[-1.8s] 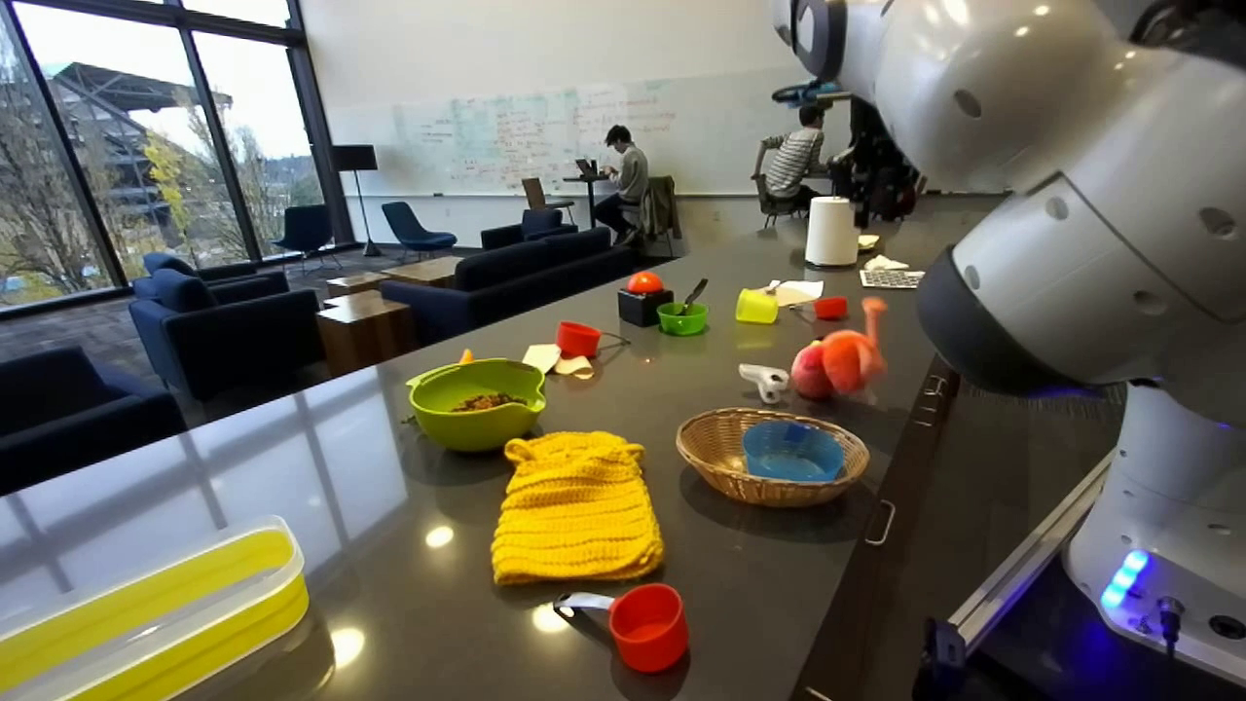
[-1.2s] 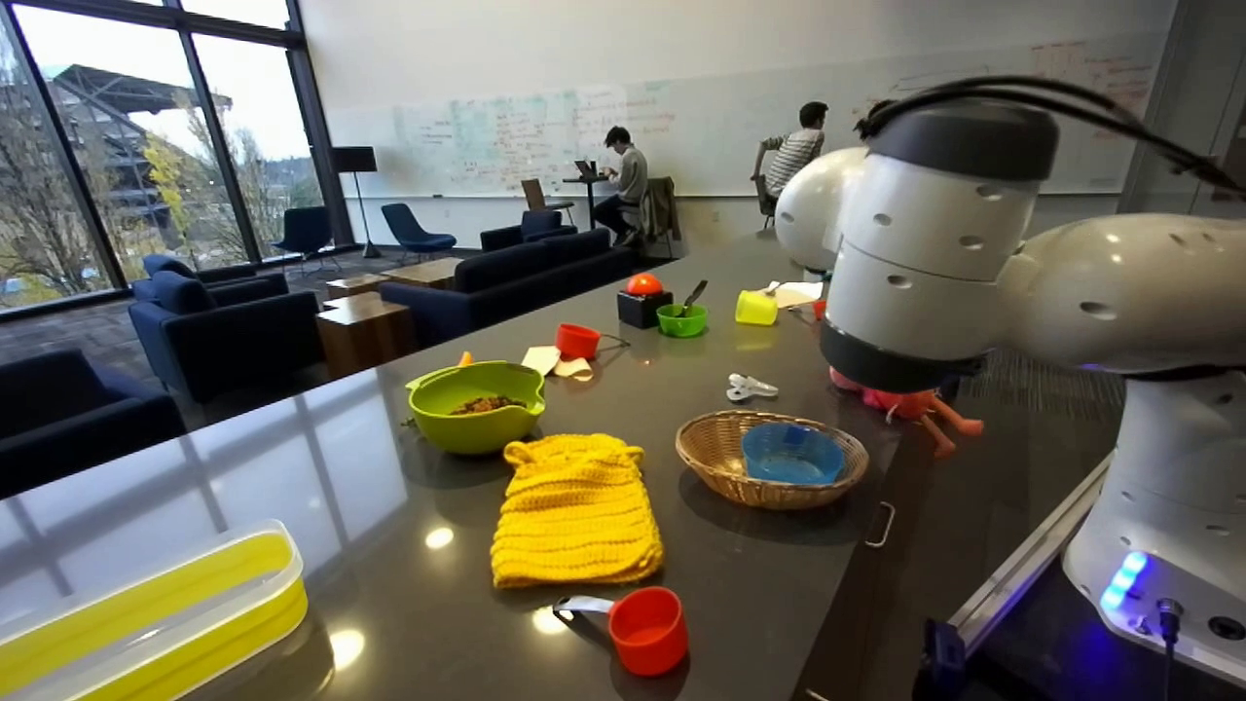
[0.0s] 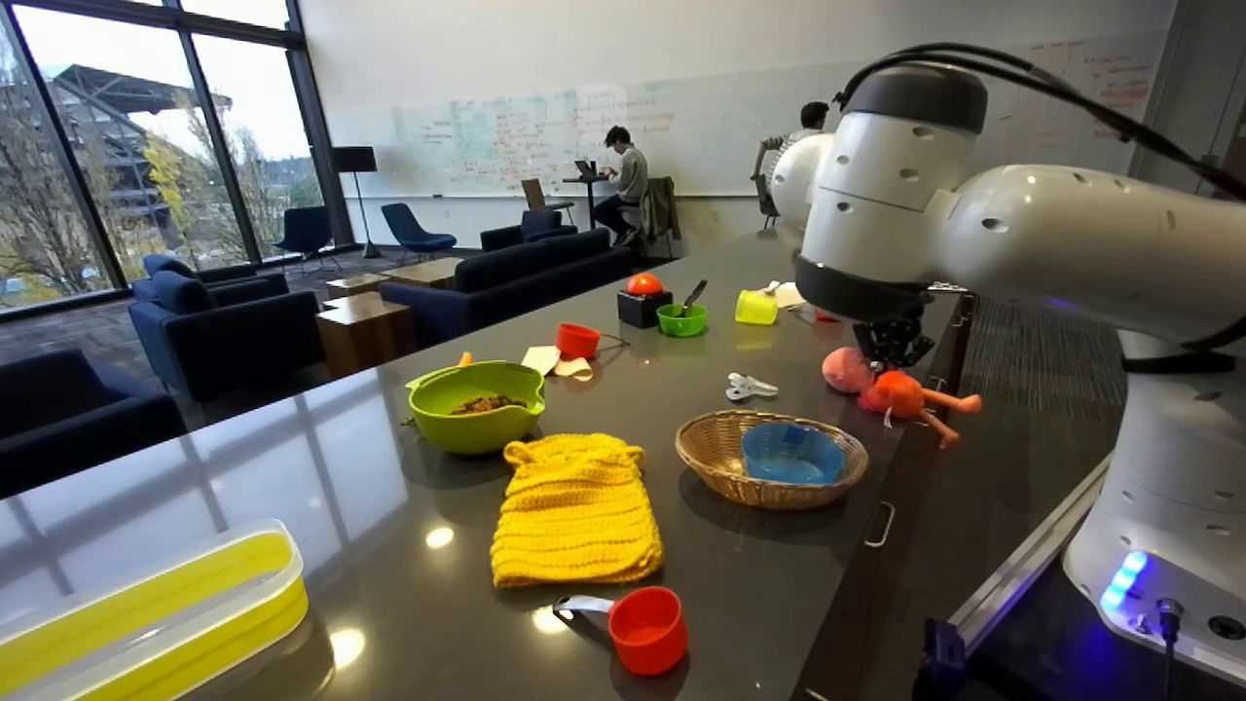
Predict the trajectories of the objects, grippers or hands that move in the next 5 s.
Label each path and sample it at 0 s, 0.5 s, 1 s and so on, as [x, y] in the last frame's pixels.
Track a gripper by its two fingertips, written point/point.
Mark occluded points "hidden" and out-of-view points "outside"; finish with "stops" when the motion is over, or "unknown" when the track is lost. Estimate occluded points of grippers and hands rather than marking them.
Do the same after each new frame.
gripper: [879, 390]/[886, 392] [878, 379]/[883, 380] [859, 305]/[863, 307] [835, 289]/[847, 294] [836, 367]/[876, 374] [817, 386]/[870, 392] [848, 385]/[906, 395] [861, 362]/[921, 379] [822, 341]/[878, 362] [822, 338]/[875, 360] [851, 363]/[907, 379]

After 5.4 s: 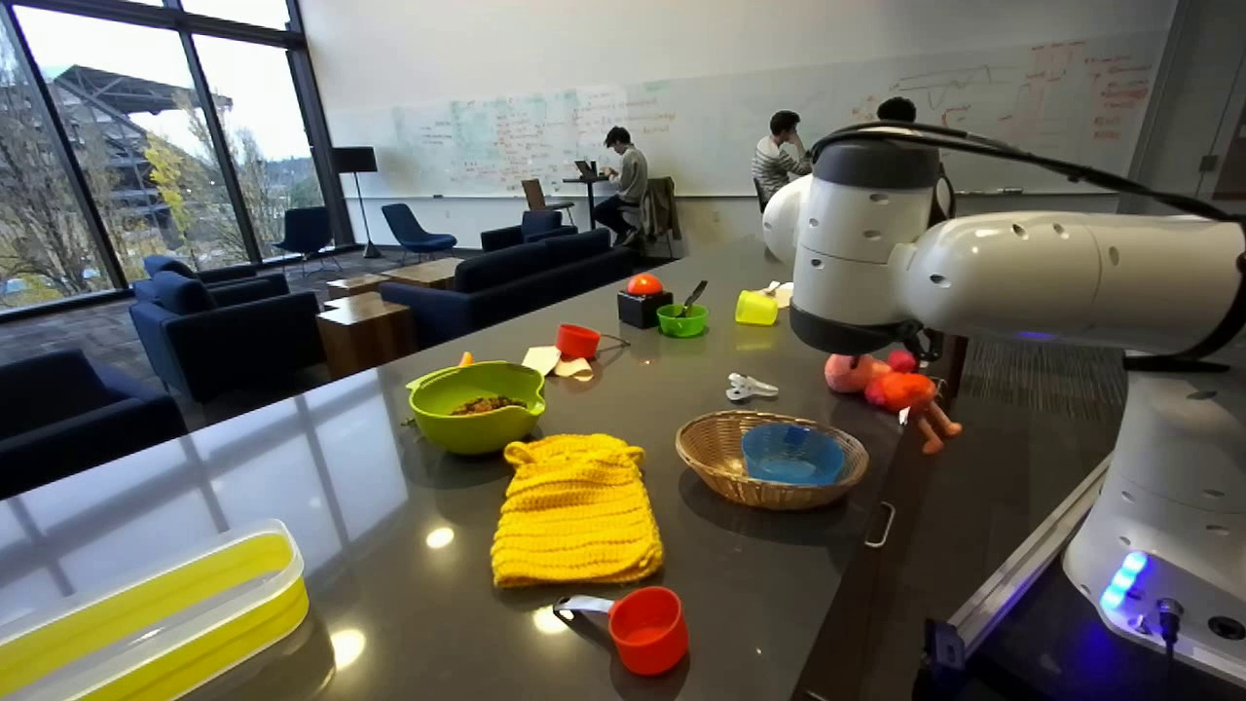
pink flamingo plush toy: [888, 386] [880, 383] [873, 380] [873, 356] [889, 292] [904, 228] [905, 210] [896, 155] [865, 83] [831, 19] hidden
gripper: [855, 371]/[907, 385] [869, 382]/[889, 387] [877, 384]/[880, 385] [869, 350]/[871, 351] [901, 270]/[903, 271] [911, 242]/[914, 243] [930, 214]/[933, 216] [928, 145]/[931, 146] [882, 88]/[884, 87] outside outside

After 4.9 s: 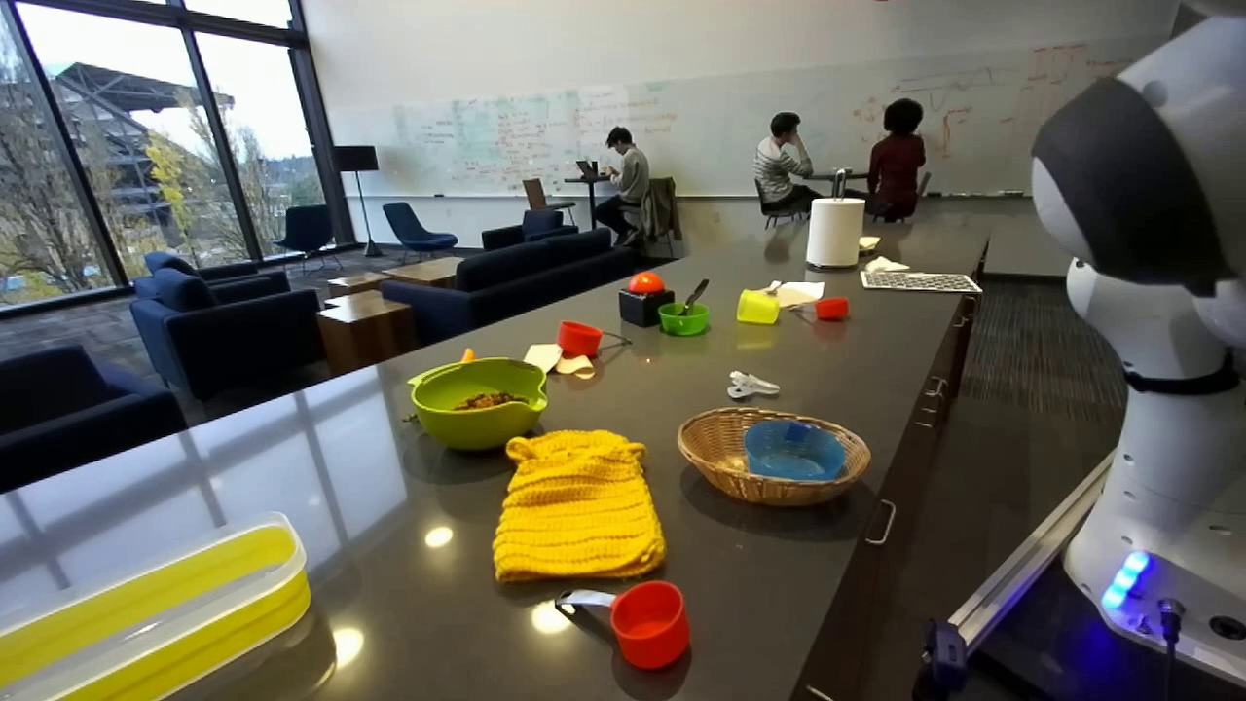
pink flamingo plush toy: hidden hidden [783, 0] [773, 5] [763, 9] [750, 18] [732, 12] [719, 8] [710, 12] [695, 18] [680, 24]
gripper: outside outside outside outside outside outside outside outside outside outside [683, 9]/[681, 8]

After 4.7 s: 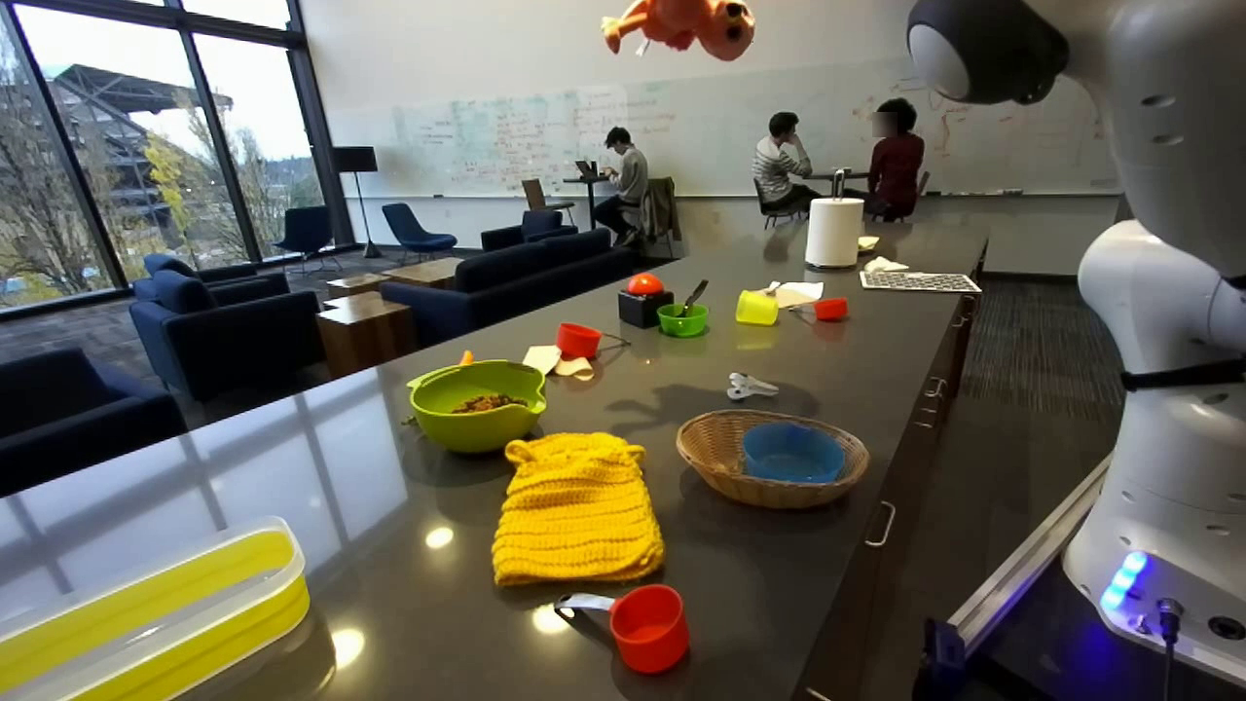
pink flamingo plush toy: [685, 21] [676, 27] [655, 61] [635, 96] [645, 127] [689, 169] [690, 168] [725, 184] [708, 194] [673, 189] [675, 198]
gripper: [690, 3]/[687, 3] [681, 11]/[679, 11] [658, 51]/[655, 50] [632, 88]/[629, 87] [623, 114]/[621, 113] [683, 168]/[681, 167] [682, 163]/[680, 163] [729, 179]/[727, 180] [723, 184]/[721, 185] [674, 175]/[672, 176] [678, 189]/[676, 190]

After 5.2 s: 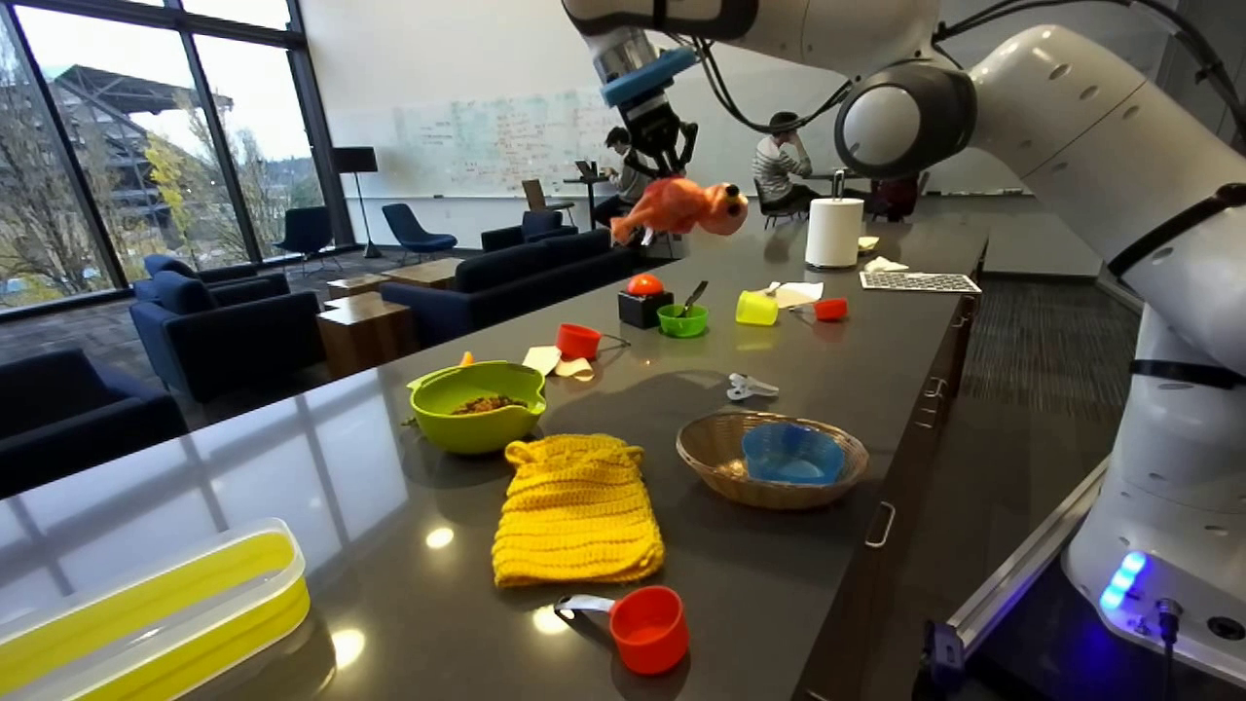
pink flamingo plush toy: [683, 206] [669, 198] [677, 204] [695, 220] [717, 255] [694, 277] [662, 297] [641, 294] [622, 286] stops
gripper: [684, 196]/[681, 197] [672, 190]/[669, 191] [671, 181]/[669, 182] [699, 212]/[697, 213] [721, 248]/[719, 250] [697, 271]/[695, 272] [673, 286]/[671, 287] [668, 296]/[667, 297] [644, 282]/[642, 283] stops

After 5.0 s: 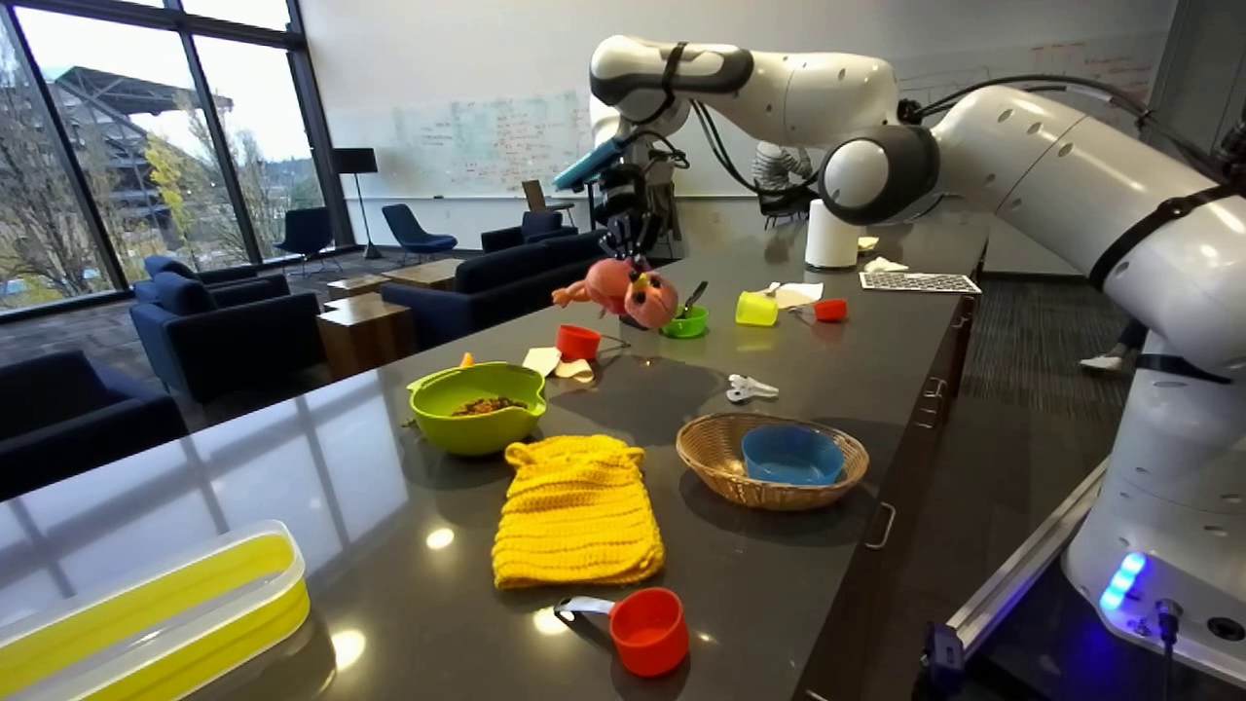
pink flamingo plush toy: [619, 290] [619, 290] [635, 374] [619, 388] stops
gripper: [638, 281]/[636, 281] [638, 281]/[636, 281] [644, 291]/[635, 295] [671, 278]/[640, 292] [741, 217]/[698, 254] [754, 166]/[718, 216] [738, 167]/[705, 216] [711, 184]/[684, 223] [735, 228]/[715, 255] [751, 257]/[735, 277] [732, 251]/[720, 271]

